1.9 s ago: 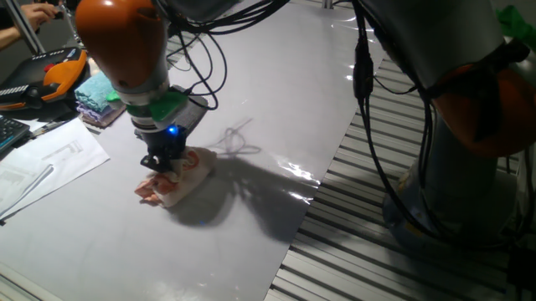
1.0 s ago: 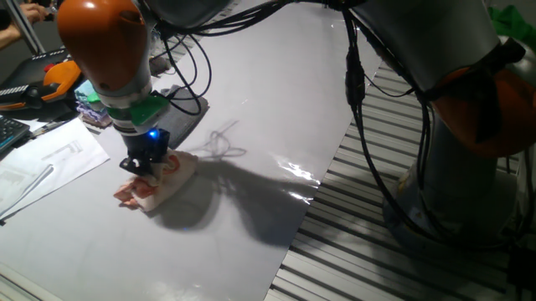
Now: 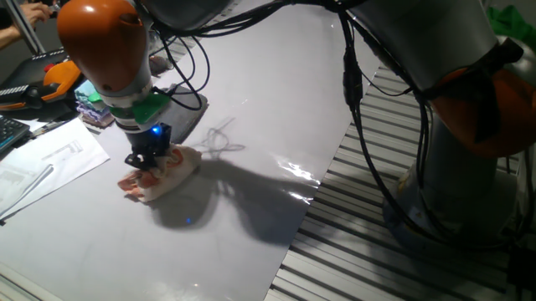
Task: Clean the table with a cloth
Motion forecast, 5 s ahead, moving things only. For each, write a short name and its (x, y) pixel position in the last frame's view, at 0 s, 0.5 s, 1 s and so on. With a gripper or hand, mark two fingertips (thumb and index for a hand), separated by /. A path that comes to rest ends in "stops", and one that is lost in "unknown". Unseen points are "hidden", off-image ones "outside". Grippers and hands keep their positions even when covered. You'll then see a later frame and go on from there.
orange and white cloth: (160, 174) (168, 171) (177, 171) (186, 171) (195, 171) (195, 178) (183, 181) (182, 169) (174, 154) (169, 154) (167, 156)
human hand: (44, 16)/(51, 9) (49, 16)/(55, 9) (54, 16)/(60, 9) (59, 15)/(65, 8) (63, 15)/(70, 9) (64, 15)/(70, 9) (57, 15)/(63, 9) (55, 9)/(62, 4) (42, 4)/(48, 0) stops
gripper: (153, 169)/(159, 164) (162, 165)/(166, 159) (171, 164)/(176, 158) (180, 164)/(184, 158) (190, 165)/(194, 160) (191, 172)/(196, 167) (177, 175)/(182, 170) (176, 162)/(181, 156) (169, 148)/(174, 142) (161, 148)/(167, 142) (160, 148)/(166, 143)

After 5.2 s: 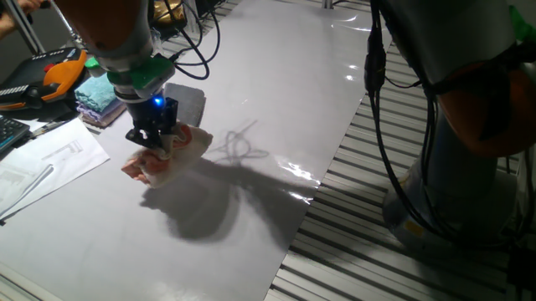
orange and white cloth: (167, 156) (167, 156) (167, 156) (173, 149) (183, 136) (197, 125) (213, 116) (219, 111) (219, 111) (223, 107) (232, 100)
human hand: (41, 4)/(47, 0) (41, 4)/(47, 0) (41, 4)/(47, 0) outside outside outside outside (38, 2)/(44, 0) (30, 6)/(36, 1) (35, 9)/(41, 4) (43, 9)/(49, 3)
gripper: (160, 148)/(166, 143) (160, 148)/(166, 143) (161, 148)/(166, 142) (161, 147)/(166, 141) (172, 131)/(177, 126) (190, 121)/(195, 115) (206, 111)/(211, 106) (212, 107)/(217, 103) (212, 107)/(217, 102) (216, 104)/(220, 99) (226, 95)/(229, 91)

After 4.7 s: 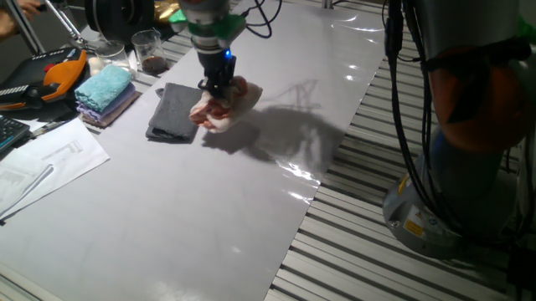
orange and white cloth: (226, 105) (235, 97) (241, 88) (243, 85) (245, 90) (247, 93) (244, 94) (239, 97) (233, 100) stops
human hand: (39, 10)/(44, 4) (46, 8)/(52, 2) (47, 2)/(53, 0) (49, 3)/(55, 0) (55, 7)/(61, 1) (58, 9)/(64, 3) (56, 10)/(62, 3) (51, 10)/(57, 3) (46, 10)/(52, 4) stops
gripper: (220, 100)/(224, 95) (230, 94)/(233, 89) (235, 85)/(237, 81) (236, 85)/(239, 80) (238, 88)/(241, 84) (242, 91)/(244, 87) (238, 92)/(241, 88) (234, 95)/(237, 91) (227, 96)/(230, 92) (222, 99)/(225, 95) (220, 98)/(223, 94)

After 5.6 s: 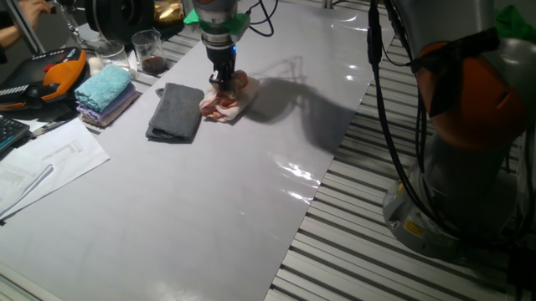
orange and white cloth: (229, 97) (232, 96) (235, 96) (238, 95) (244, 93) (249, 94) (252, 97) (252, 105) (246, 111) (240, 109) (234, 108)
human hand: (49, 12)/(54, 5) (51, 12)/(57, 5) (53, 12)/(59, 5) (55, 11)/(61, 5) (59, 10)/(65, 4) (61, 10)/(66, 4) (61, 11)/(67, 4) (58, 15)/(64, 8) (54, 16)/(60, 9) (50, 15)/(56, 9) (47, 14)/(53, 8)
gripper: (223, 94)/(226, 90) (226, 95)/(228, 91) (229, 94)/(231, 90) (232, 93)/(234, 89) (238, 91)/(240, 87) (244, 93)/(246, 88) (247, 96)/(249, 92) (247, 103)/(250, 99) (240, 110)/(243, 106) (231, 114)/(234, 110) (226, 106)/(230, 102)

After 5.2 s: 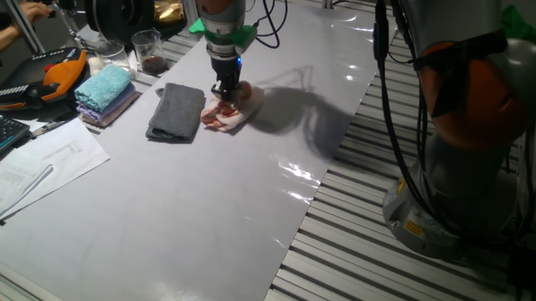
orange and white cloth: (232, 107) (233, 97) (233, 93) (234, 95) (241, 94) (249, 95) (247, 103) (244, 110) (242, 118) (237, 123) (237, 128)
human hand: (45, 14)/(51, 8) (48, 10)/(54, 3) (49, 8)/(55, 2) (53, 13)/(59, 6) (57, 12)/(63, 5) (61, 11)/(67, 4) (56, 13)/(62, 7) (52, 15)/(57, 9) (47, 18)/(53, 12) (34, 16)/(40, 10) (26, 14)/(32, 8)
gripper: (226, 104)/(229, 100) (227, 94)/(229, 90) (226, 90)/(229, 85) (228, 95)/(231, 91) (236, 94)/(239, 90) (244, 95)/(246, 91) (249, 100)/(252, 96) (243, 109)/(246, 105) (236, 116)/(239, 111) (230, 118)/(234, 114) (229, 120)/(233, 116)

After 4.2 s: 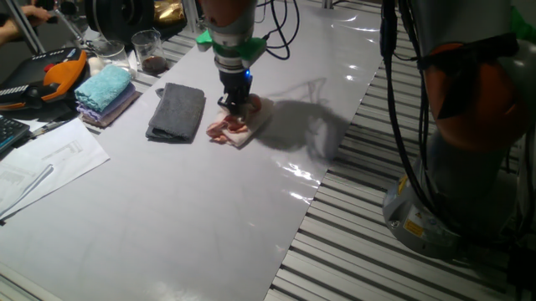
orange and white cloth: (240, 120) (235, 125) (238, 130) (241, 134) (244, 138) (245, 141) (245, 144) stops
human hand: (44, 18)/(50, 13) (27, 14)/(33, 8) (25, 14)/(31, 8) (26, 17)/(33, 11) (28, 20)/(35, 14) (28, 21)/(36, 15) (26, 20)/(33, 13) (23, 18)/(29, 12) (16, 16)/(22, 9) outside outside
gripper: (234, 118)/(237, 114) (228, 119)/(232, 115) (231, 124)/(235, 119) (234, 128)/(238, 124) (237, 132)/(241, 127) (240, 136)/(244, 132) (236, 138)/(246, 130) (227, 135)/(246, 119) (225, 124)/(237, 112) (225, 106)/(229, 102) (228, 77)/(228, 77)

